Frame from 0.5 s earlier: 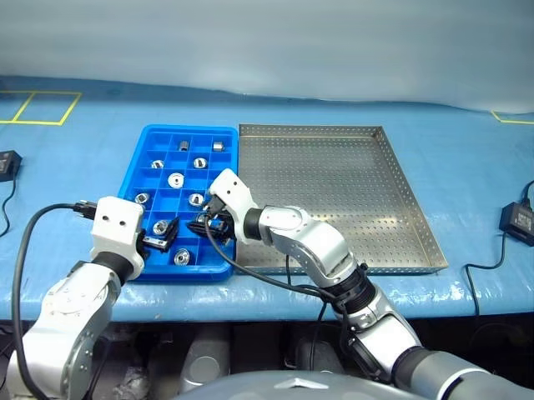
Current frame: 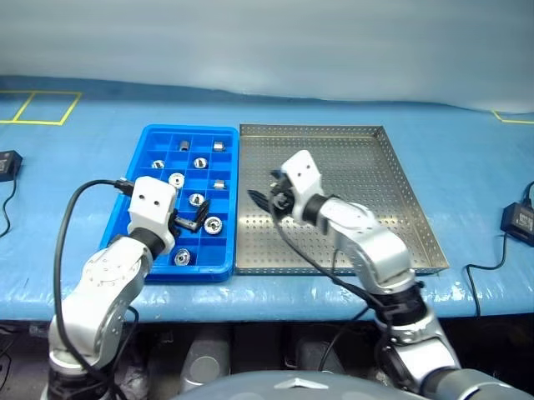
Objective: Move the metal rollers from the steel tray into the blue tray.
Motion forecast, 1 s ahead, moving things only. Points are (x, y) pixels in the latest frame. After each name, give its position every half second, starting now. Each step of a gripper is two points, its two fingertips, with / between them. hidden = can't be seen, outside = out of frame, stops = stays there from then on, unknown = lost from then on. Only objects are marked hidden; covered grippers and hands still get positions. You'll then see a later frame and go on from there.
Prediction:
metal roller: (214, 225) (202, 228) (200, 228)
left gripper: (209, 200)/(171, 192) (231, 197)/(195, 184) (233, 202)/(198, 187)
right gripper: (248, 191)/(271, 173) (280, 198)/(308, 179) (286, 197)/(315, 179)

